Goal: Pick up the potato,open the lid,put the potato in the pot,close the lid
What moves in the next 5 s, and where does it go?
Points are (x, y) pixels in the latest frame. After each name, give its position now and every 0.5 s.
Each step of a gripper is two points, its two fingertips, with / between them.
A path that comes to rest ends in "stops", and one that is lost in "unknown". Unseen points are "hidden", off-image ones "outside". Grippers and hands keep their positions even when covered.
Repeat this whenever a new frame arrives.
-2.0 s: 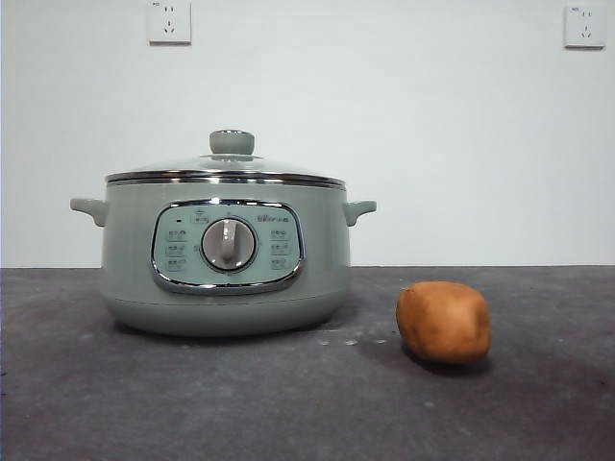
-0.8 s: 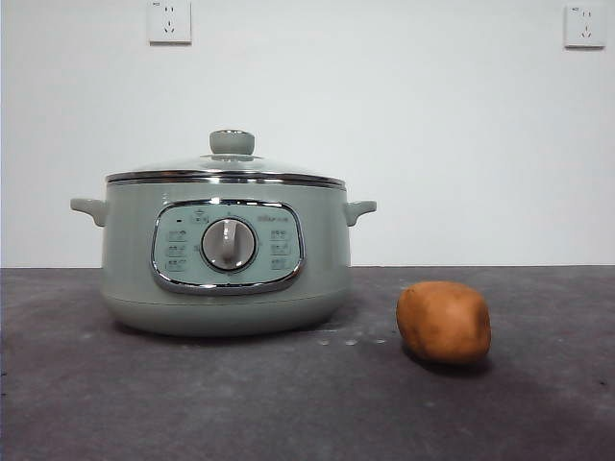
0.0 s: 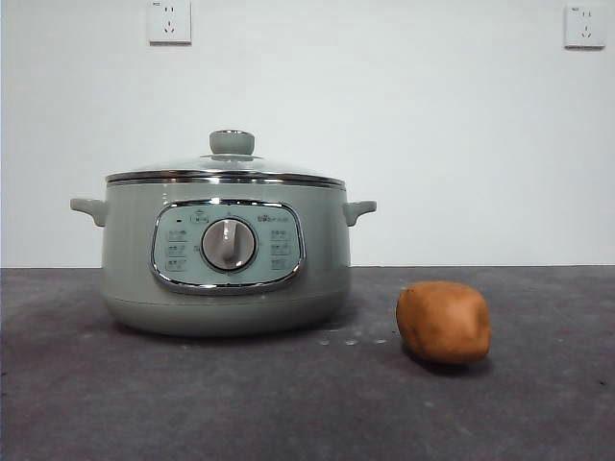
orange-brown potato: (443, 323) (443, 323) (443, 323) (443, 323) (443, 323) (443, 323) (443, 314) (463, 140) (543, 32) (556, 18) (555, 18)
left gripper: outside outside outside outside outside outside outside outside (157, 75)/(214, 42) (203, 149)/(259, 130) (210, 154)/(265, 140)
right gripper: outside outside outside outside (418, 228)/(508, 260) (402, 316)/(500, 322) (407, 307)/(476, 303) (427, 126)/(502, 134) (503, 12)/(594, 29) outside outside

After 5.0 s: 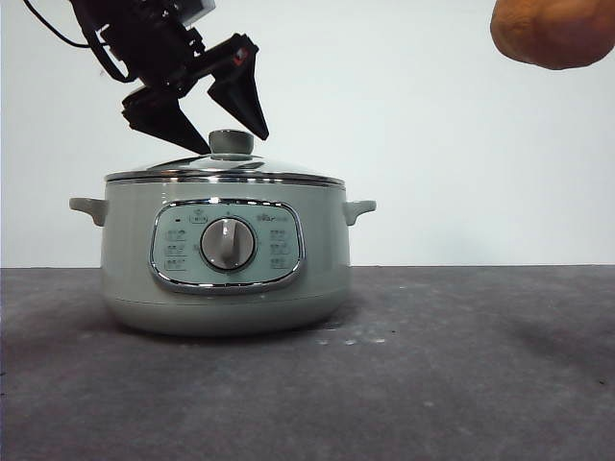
orange-brown potato: (555, 18) (555, 18) (555, 18) (555, 18) (528, 9) (389, 42) (256, 108) hidden hidden hidden hidden
glass pot lid with green knob: (227, 164) (227, 164) (227, 164) (226, 154) (165, 47) (74, 52) (23, 32) (7, 26) stops
left gripper: (210, 154)/(265, 139) (211, 154)/(258, 145) (211, 154)/(255, 148) (211, 134)/(256, 132) outside outside outside outside outside outside outside
right gripper: outside outside outside outside outside (332, 32)/(389, 58) (233, 94)/(283, 111) (209, 193)/(257, 204) (214, 222)/(263, 233) (208, 228)/(268, 239) (216, 109)/(282, 129)

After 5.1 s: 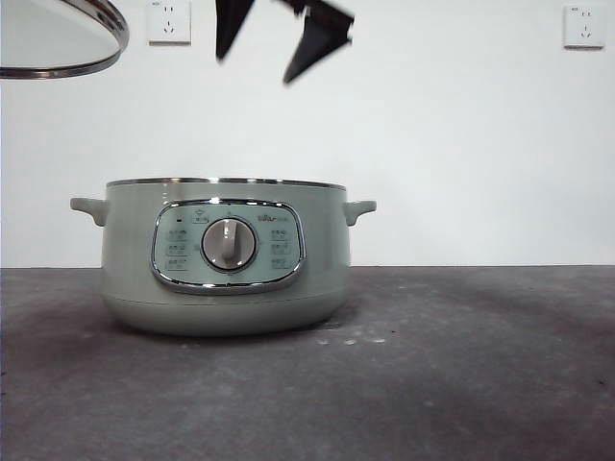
glass pot lid with green knob: (10, 26) (36, 36) (154, 99) (213, 138) (226, 160) stops
left gripper: outside outside (161, 84)/(212, 80) (198, 120)/(244, 114) (211, 148)/(255, 142) (215, 152)/(258, 145) (214, 152)/(258, 145) (214, 152)/(257, 146) (212, 153)/(256, 148) (212, 153)/(258, 146) (211, 155)/(265, 143)

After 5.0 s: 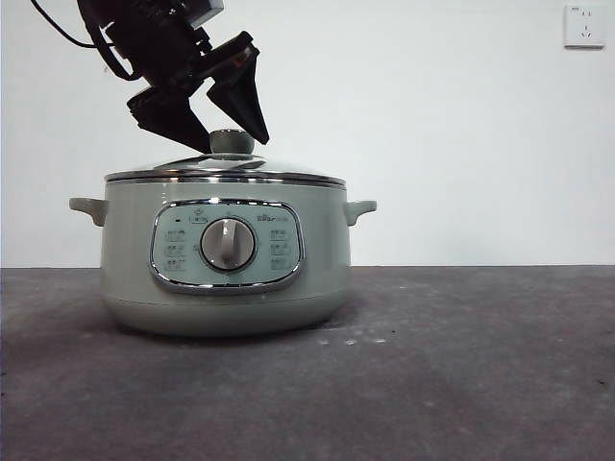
left gripper: (210, 155)/(265, 143) (204, 106)/(251, 88) (129, 8)/(181, 0) outside outside outside outside outside outside outside outside

